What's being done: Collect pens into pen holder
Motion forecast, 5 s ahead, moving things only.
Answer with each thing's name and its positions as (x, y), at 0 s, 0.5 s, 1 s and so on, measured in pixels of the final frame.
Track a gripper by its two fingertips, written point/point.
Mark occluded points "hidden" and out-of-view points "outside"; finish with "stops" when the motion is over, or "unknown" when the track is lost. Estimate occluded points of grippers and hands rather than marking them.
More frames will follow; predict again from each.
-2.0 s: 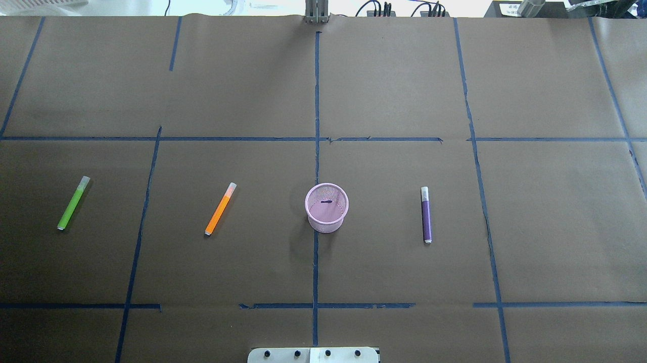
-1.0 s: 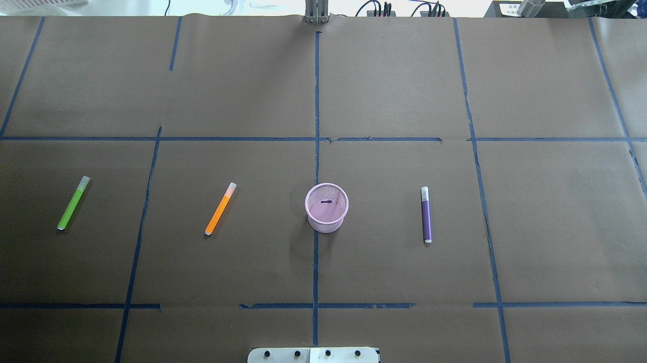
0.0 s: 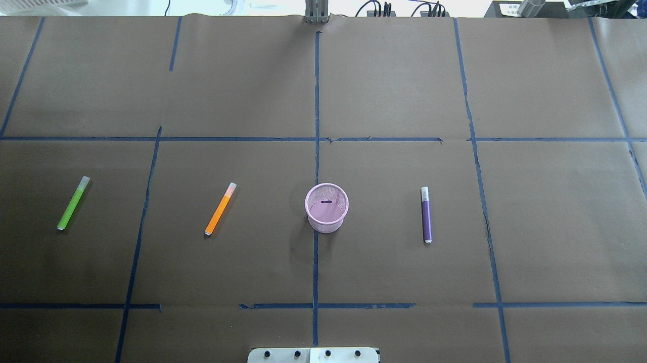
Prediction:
robot's left gripper: outside (10, 137)/(42, 148) (37, 138)/(68, 152) (47, 141)/(77, 157) (53, 147)/(83, 163) (66, 158)/(93, 174) (67, 166)/(96, 180) (60, 175)/(89, 187) (66, 181)/(96, 193) stops

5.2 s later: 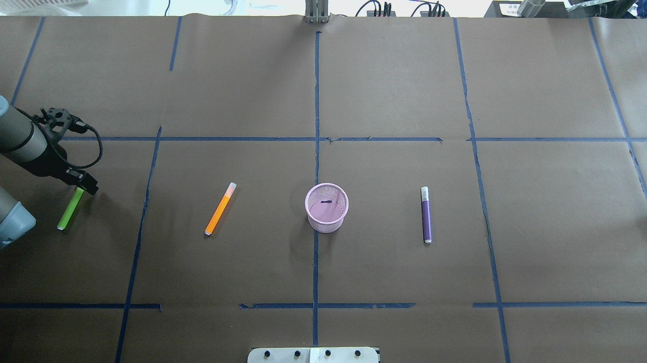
green pen: (74, 203) (74, 204) (74, 204) (77, 196) (100, 161) (158, 122) (221, 119) (279, 138) (326, 166) (326, 173) (325, 180)
robot's left gripper: (72, 181)/(97, 191) (75, 184)/(94, 191) (84, 187)/(89, 189) (87, 181)/(92, 184) (99, 146)/(104, 149) (162, 96)/(168, 98) (247, 102)/(253, 103) (302, 124)/(308, 126) (328, 148)/(335, 151) (326, 153)/(333, 155) (325, 162)/(331, 164)

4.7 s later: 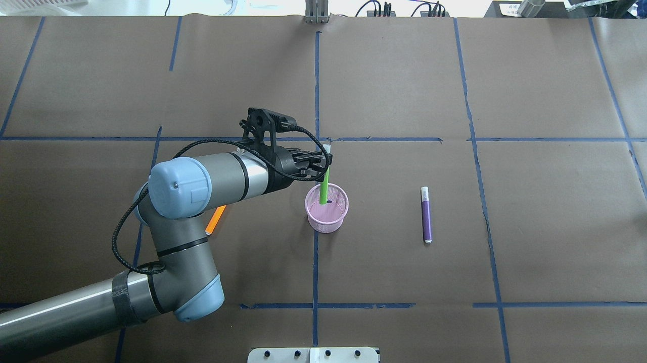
green pen: (325, 174) (325, 184) (331, 202) (336, 209) (330, 202) stops
yellow pen: hidden hidden hidden hidden hidden hidden hidden hidden hidden (572, 130) (527, 133)
robot's left gripper: (325, 155)/(331, 158) (325, 165)/(331, 168) (322, 165)/(336, 171) (309, 158)/(342, 171) (286, 139)/(322, 150) (257, 131)/(294, 139) (238, 134)/(274, 141) (208, 150)/(244, 157) (199, 162)/(234, 174) (201, 168)/(231, 184) (207, 177)/(236, 194)
robot's right gripper: outside outside outside outside outside outside outside outside (633, 135)/(639, 133) (560, 118)/(567, 116) (513, 122)/(520, 120)

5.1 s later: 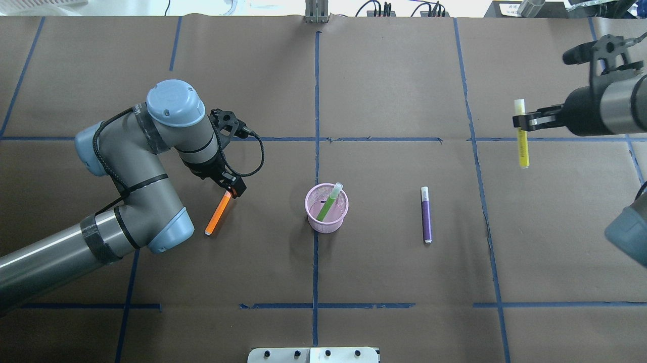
yellow pen: (522, 133) (453, 146) (405, 155) (370, 161) (360, 161) (335, 164) (330, 177) (326, 190) (324, 197) stops
robot's left gripper: (208, 178)/(236, 195) (210, 186)/(238, 204) (212, 186)/(240, 205) (213, 186)/(241, 204) (213, 183)/(242, 202) (214, 184)/(242, 203) stops
robot's right gripper: (505, 123)/(512, 122) (446, 134)/(453, 133) (395, 142)/(403, 140) (364, 150)/(372, 149) (348, 149)/(356, 147) (329, 154)/(338, 152) (324, 169)/(332, 168) (324, 179)/(332, 178) (311, 180)/(337, 177) (306, 172)/(347, 167) (333, 143)/(376, 138)

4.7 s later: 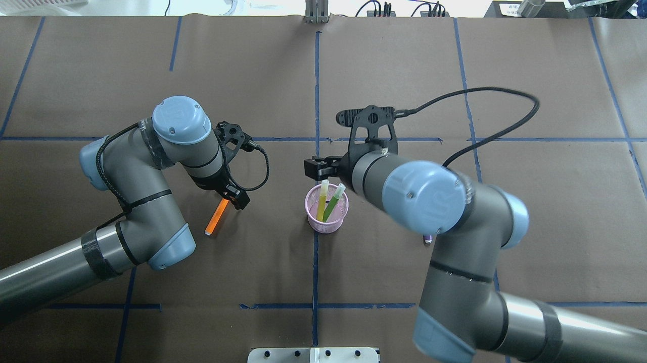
orange pen: (220, 209) (220, 209) (217, 203) (214, 176) (229, 140) (245, 124) (262, 105) (281, 120) (300, 137) (318, 154) (319, 170)
robot's left gripper: (212, 187)/(239, 205) (218, 192)/(234, 203) (224, 195)/(229, 198) (220, 165)/(226, 168) (230, 127)/(237, 130) (252, 103)/(259, 105) (261, 90)/(269, 91) (270, 91)/(278, 92) (290, 105)/(298, 105) (316, 138)/(324, 138) (315, 156)/(322, 157)
robot's right gripper: (317, 160)/(359, 155) (342, 132)/(386, 128) (373, 116)/(416, 111) (407, 136)/(449, 130) (407, 169)/(446, 163) (411, 184)/(449, 180) (412, 189)/(450, 187) (408, 189)/(445, 188) (404, 195)/(440, 194) stops

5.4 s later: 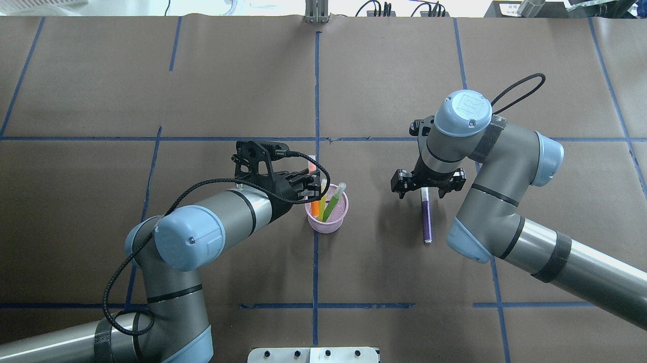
green pen: (334, 203) (320, 204) stops
orange pen: (314, 186) (316, 197) (317, 199) (317, 205) stops
yellow pen: (322, 200) (312, 205) stops
purple pen: (426, 215) (426, 215) (426, 215) (426, 215) (426, 215) (426, 215) (425, 215) (422, 214) (418, 207) (414, 186) (414, 175)
robot's left gripper: (311, 171)/(318, 172) (314, 183)/(321, 184) (315, 185)/(323, 186) (304, 181)/(331, 186) (291, 168)/(329, 175) (264, 145)/(302, 152) (238, 124)/(276, 128) (233, 120)/(271, 124) (205, 102)/(243, 108) (123, 87)/(161, 97) outside/(33, 89)
robot's right gripper: (402, 196)/(438, 196) (402, 197)/(438, 196) (402, 197)/(438, 196) (402, 197)/(438, 196) (402, 197)/(438, 196) (405, 198)/(436, 198) (411, 200)/(427, 200) (414, 199)/(422, 199) (411, 191)/(418, 190) (409, 170)/(416, 170) (410, 156)/(417, 156)

